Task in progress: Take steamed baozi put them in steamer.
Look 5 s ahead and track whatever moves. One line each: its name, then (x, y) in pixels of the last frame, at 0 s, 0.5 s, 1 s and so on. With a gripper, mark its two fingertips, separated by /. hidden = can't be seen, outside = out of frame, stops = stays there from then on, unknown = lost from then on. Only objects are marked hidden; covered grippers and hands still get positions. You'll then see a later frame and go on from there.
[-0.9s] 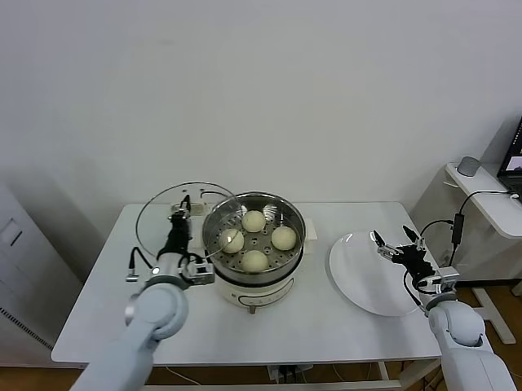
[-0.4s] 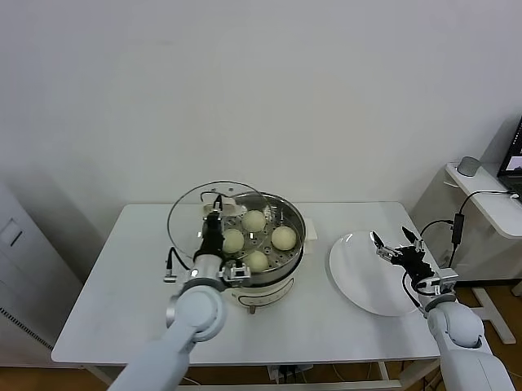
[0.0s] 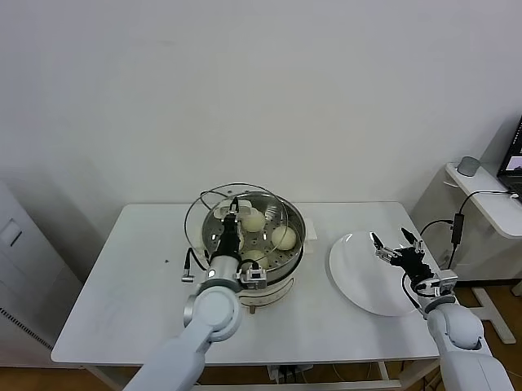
glass lid with white handle: (237, 222) (247, 225) (253, 228) stops
robot's left gripper: (234, 198)/(234, 200) (246, 202)/(246, 203) (251, 204)/(251, 206) (254, 207)/(254, 208) (248, 210)/(248, 213) (249, 200)/(260, 220) (193, 192)/(225, 206) (140, 227)/(172, 230) (131, 243)/(161, 243) stops
robot's right gripper: (405, 231)/(378, 234) (405, 232)/(377, 236) (404, 233)/(376, 236) (404, 234)/(376, 237) (404, 234)/(377, 237) (406, 234)/(378, 237) (406, 235)/(378, 237) (402, 236)/(375, 238) (404, 240)/(376, 241) (404, 244)/(376, 245) (402, 246)/(375, 247)

